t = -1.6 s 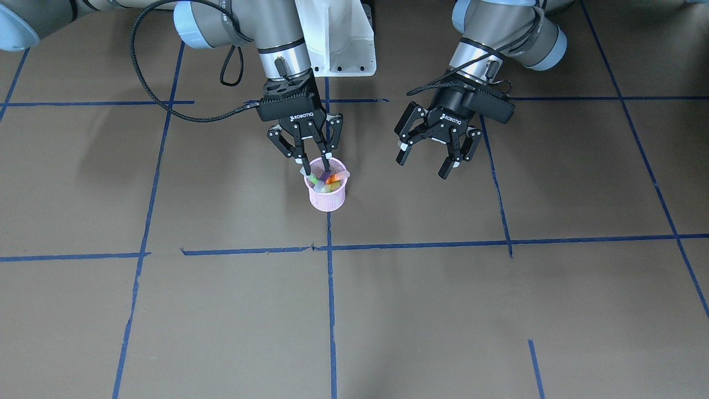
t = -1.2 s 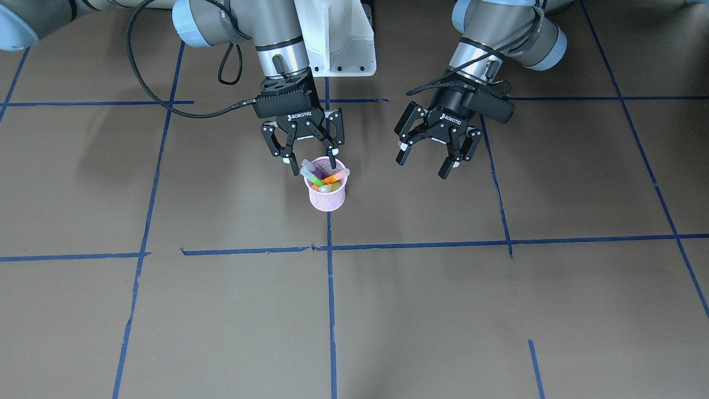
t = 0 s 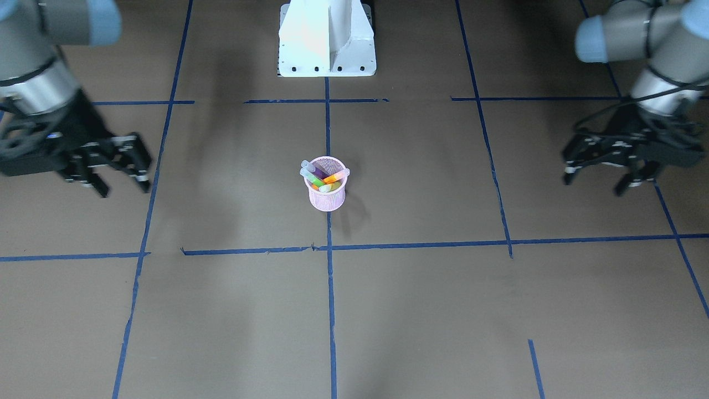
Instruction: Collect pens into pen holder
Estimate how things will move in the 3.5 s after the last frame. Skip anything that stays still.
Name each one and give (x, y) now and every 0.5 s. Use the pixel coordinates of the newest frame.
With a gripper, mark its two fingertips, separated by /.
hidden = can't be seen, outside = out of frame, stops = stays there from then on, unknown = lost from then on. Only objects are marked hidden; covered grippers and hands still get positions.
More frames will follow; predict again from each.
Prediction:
robot's left gripper: (616, 193)/(568, 183) outside/(679, 160) outside outside outside stops
robot's right gripper: (147, 193)/(108, 197) (21, 189)/outside outside outside outside stops

